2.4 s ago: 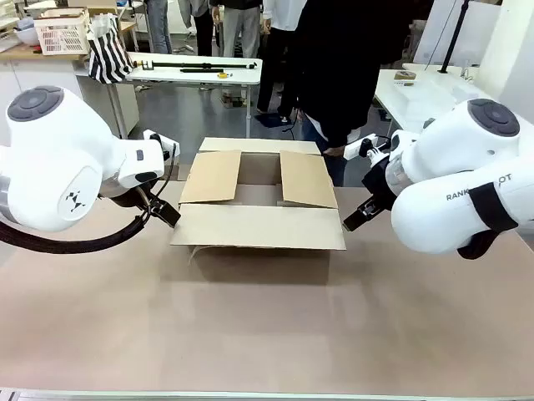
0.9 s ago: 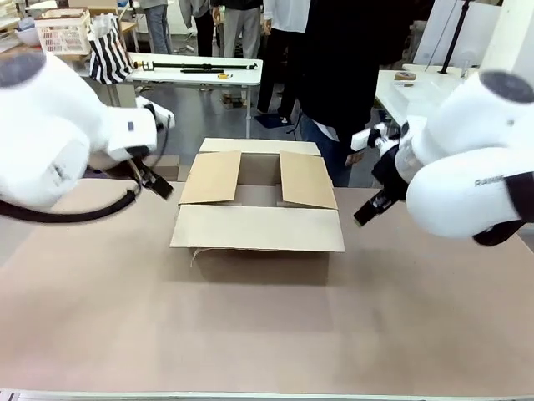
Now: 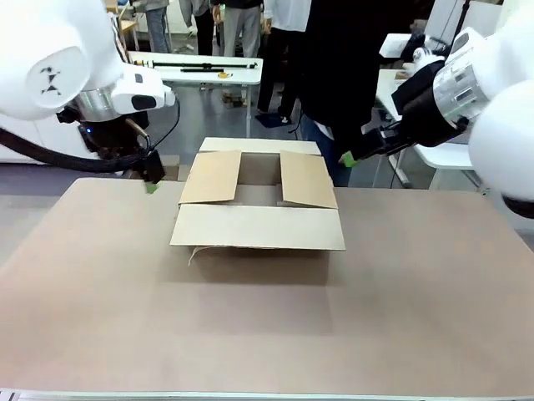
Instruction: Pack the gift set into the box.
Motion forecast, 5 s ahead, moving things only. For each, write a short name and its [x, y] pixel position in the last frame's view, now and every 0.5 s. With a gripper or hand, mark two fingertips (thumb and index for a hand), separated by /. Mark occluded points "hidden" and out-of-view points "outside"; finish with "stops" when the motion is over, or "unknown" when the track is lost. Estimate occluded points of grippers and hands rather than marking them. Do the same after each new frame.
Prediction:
robot's left gripper: [151, 190]/[115, 170] [156, 167]/[109, 150] [151, 176]/[105, 156] [150, 177]/[104, 157] [166, 169]/[121, 154] [130, 122]/[105, 134] [133, 121]/[121, 147] [183, 124]/[159, 144] [228, 161]/[194, 167] [236, 159]/[203, 165] [227, 151]/[198, 162]
robot's right gripper: [385, 152]/[348, 159] [412, 162]/[386, 137] [398, 161]/[367, 144] [400, 160]/[370, 143] [400, 160]/[370, 143] [400, 161]/[370, 143] [400, 161]/[370, 143] [370, 165]/[333, 156] [349, 182]/[313, 181] [333, 171]/[299, 168] [308, 147]/[279, 138]

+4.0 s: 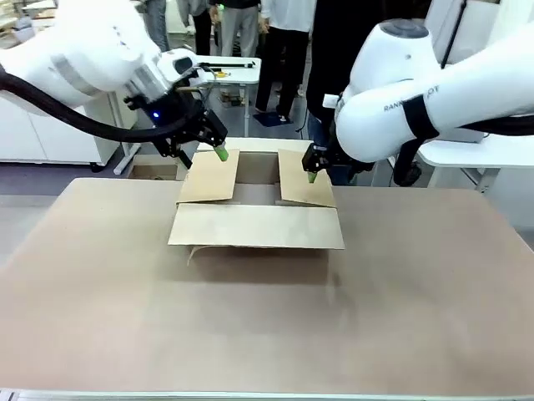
brown cardboard box: [259, 196] [259, 196] [259, 196] [259, 196] [259, 196] [259, 196] [258, 196] [252, 196] [246, 194] stops
robot's left gripper: [228, 161]/[194, 167] [236, 159]/[203, 165] [227, 151]/[198, 162] [235, 153]/[205, 164] [239, 167]/[201, 163] [251, 181]/[214, 171] [240, 190]/[206, 179] [232, 181]/[197, 168] [212, 155]/[175, 144] [187, 143]/[148, 140] [171, 142]/[134, 152]
robot's right gripper: [349, 182]/[313, 181] [333, 171]/[299, 168] [308, 147]/[279, 138] [331, 176]/[301, 173] [331, 172]/[300, 168] [331, 173]/[301, 170] [356, 158]/[324, 150] [352, 165]/[320, 158] [350, 161]/[318, 154] stops

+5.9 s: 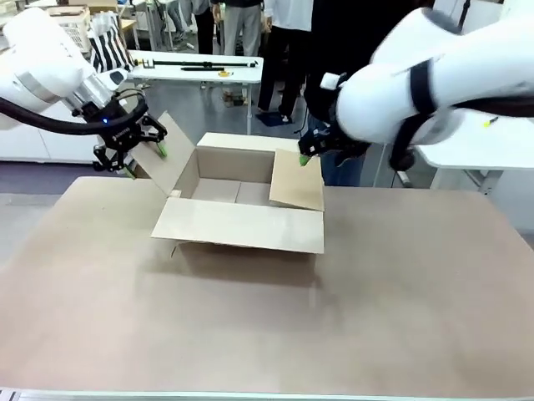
brown cardboard box: [242, 192] [242, 192] [242, 192] [242, 192] [247, 191] [251, 190] [251, 190] [251, 190] [254, 191] stops
hand on the left: outside outside outside outside outside [448, 110]/[437, 118] outside outside [338, 157]/[329, 160] [342, 159]/[332, 161] [391, 115]/[385, 126]
robot's right gripper: [335, 165]/[302, 162] [323, 162]/[290, 161] [307, 161]/[275, 160] [296, 173]/[264, 182] [316, 151]/[285, 165] [337, 119]/[301, 130] [348, 129]/[310, 136] [311, 157]/[278, 164] [312, 163]/[280, 174] [322, 141]/[290, 155] [340, 129]/[306, 143]

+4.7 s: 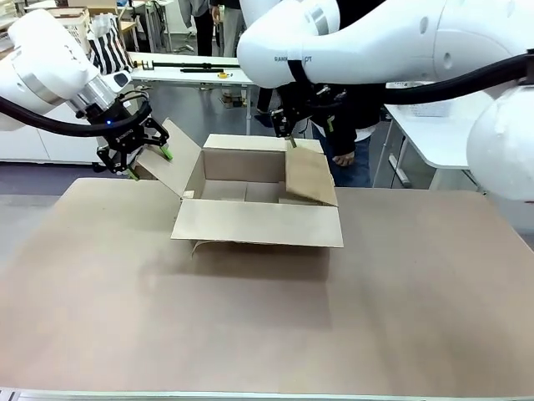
plastic basket with gift set: [424, 101] [423, 101] [418, 101] [402, 102] [383, 106] [357, 114] [329, 110] [294, 108] [279, 108] stops
hand on the left: [345, 160]/[335, 161] [406, 100]/[401, 114] outside outside outside outside [285, 104]/[282, 114] [249, 97]/[246, 108] [234, 95]/[230, 107] [231, 96]/[227, 108] [229, 97]/[224, 109]
hand on the right: outside outside outside outside outside [388, 98]/[394, 102] [368, 98]/[373, 104] [339, 96]/[343, 104] [327, 96]/[331, 105] stops
robot's right gripper: [329, 131]/[295, 145] [342, 129]/[307, 143] [314, 150]/[282, 160] [320, 156]/[289, 172] [329, 142]/[299, 161] [342, 126]/[310, 145] [371, 120]/[335, 136] [387, 136]/[349, 144] [400, 162]/[364, 158] [400, 180]/[366, 172] [397, 176]/[363, 169]

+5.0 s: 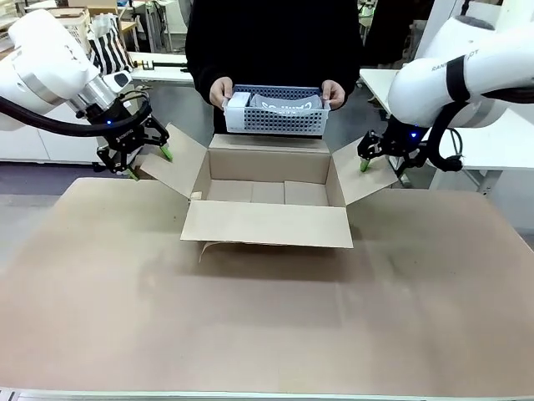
plastic basket with gift set: [276, 109] [275, 111] [272, 142] [271, 183] [269, 188] stops
hand on the left: [229, 97]/[224, 109] [225, 99]/[220, 110] [219, 130]/[211, 139] [218, 176]/[208, 182] [217, 184]/[206, 189] outside outside outside outside outside outside
hand on the right: [325, 99]/[330, 108] [325, 99]/[330, 108] [326, 131]/[335, 137] [324, 179]/[334, 182] [321, 186]/[330, 190] outside outside outside outside [343, 180]/[345, 186] [357, 166]/[366, 178]
robot's left gripper: [170, 159]/[139, 178] [170, 159]/[139, 178] [170, 159]/[139, 178] [170, 159]/[139, 178] [170, 159]/[139, 178] [170, 159]/[139, 178] [170, 159]/[139, 178] [170, 159]/[139, 178] [134, 112]/[120, 146] [32, 63]/[59, 116] [32, 61]/[58, 115]
robot's right gripper: [397, 176]/[363, 169] [397, 176]/[363, 169] [397, 176]/[363, 169] [397, 176]/[363, 169] [397, 176]/[363, 169] [397, 176]/[363, 169] [397, 176]/[363, 169] [397, 176]/[363, 169] [395, 122]/[370, 94] [476, 139]/[474, 95] [461, 124]/[460, 78]

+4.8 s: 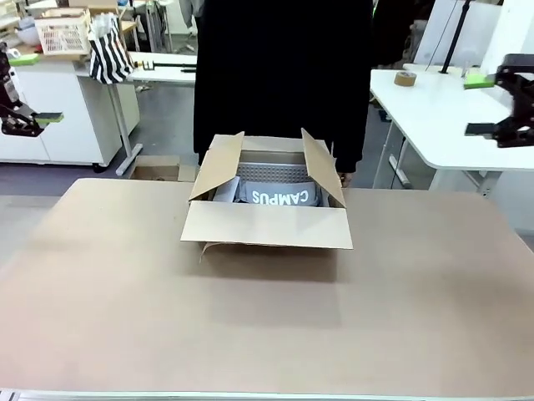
hand on the left: outside [163, 140]/[150, 159] [182, 143]/[170, 158] [201, 145]/[191, 158] [218, 148]/[209, 160] [221, 152]/[218, 170] [224, 156]/[228, 179] [227, 160]/[234, 186] [230, 161]/[229, 180] [233, 164]/[225, 180] [232, 173]/[221, 200]
hand on the right: [342, 180]/[345, 186] [380, 145]/[398, 165] [360, 147]/[374, 165] [339, 150]/[349, 165] [318, 152]/[326, 165] [299, 156]/[308, 166] [279, 159]/[289, 168] [264, 161]/[274, 169] [264, 156]/[270, 172] [266, 152]/[267, 174] [273, 152]/[269, 174]

